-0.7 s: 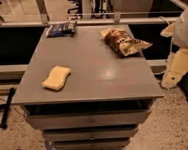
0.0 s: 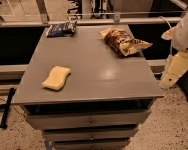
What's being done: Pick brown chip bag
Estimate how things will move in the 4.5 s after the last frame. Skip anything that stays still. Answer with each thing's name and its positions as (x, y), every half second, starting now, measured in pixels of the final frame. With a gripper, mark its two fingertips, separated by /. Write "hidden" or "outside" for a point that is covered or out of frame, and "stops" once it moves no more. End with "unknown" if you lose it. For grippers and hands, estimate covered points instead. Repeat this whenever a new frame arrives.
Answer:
brown chip bag: (124, 42) (124, 42) (124, 42) (124, 42) (124, 42) (124, 42) (124, 41) (124, 40) (124, 39) (126, 34)
robot gripper: (164, 87)/(162, 37) (154, 79)/(157, 35) (144, 72)/(152, 33) (135, 65)/(146, 30) (127, 58)/(140, 27) (123, 53)/(131, 33) (121, 48)/(126, 37) (122, 43)/(123, 39) (124, 38)/(125, 35) (127, 32)/(128, 27)

